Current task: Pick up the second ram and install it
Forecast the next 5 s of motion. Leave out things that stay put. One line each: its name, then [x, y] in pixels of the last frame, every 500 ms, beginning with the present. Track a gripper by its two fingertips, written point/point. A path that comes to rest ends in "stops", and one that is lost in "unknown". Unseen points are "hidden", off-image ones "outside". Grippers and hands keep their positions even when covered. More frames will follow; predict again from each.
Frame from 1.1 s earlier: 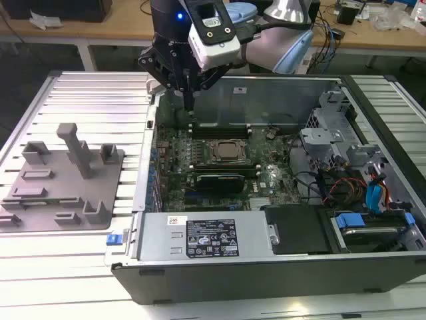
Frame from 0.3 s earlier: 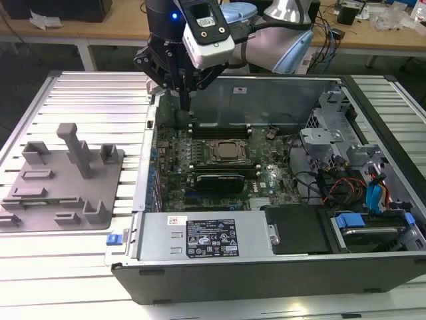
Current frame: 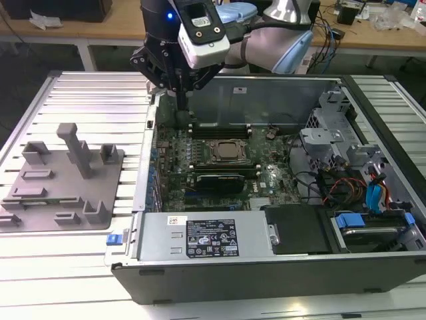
gripper: [182, 117]/[182, 117] [169, 118]/[169, 118] [160, 118]/[160, 118] [148, 119]/[148, 119] [137, 119]/[137, 119] [129, 119]/[129, 119] [115, 120]/[115, 120] [103, 121]/[103, 121] [85, 124]/[85, 124] [69, 126]/[69, 126] [56, 127]/[56, 127]

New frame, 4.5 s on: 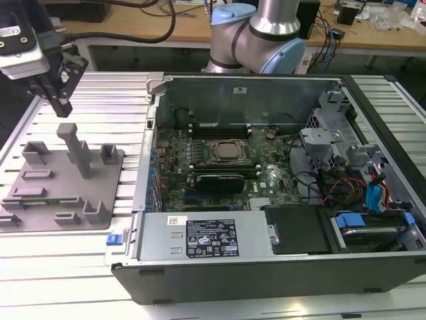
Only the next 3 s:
gripper: [69, 126]/[69, 126] [56, 127]/[56, 127] [48, 130]/[48, 130] [37, 136]/[37, 136] [28, 144]/[28, 144] [23, 156]/[23, 156] [22, 164]/[22, 164]

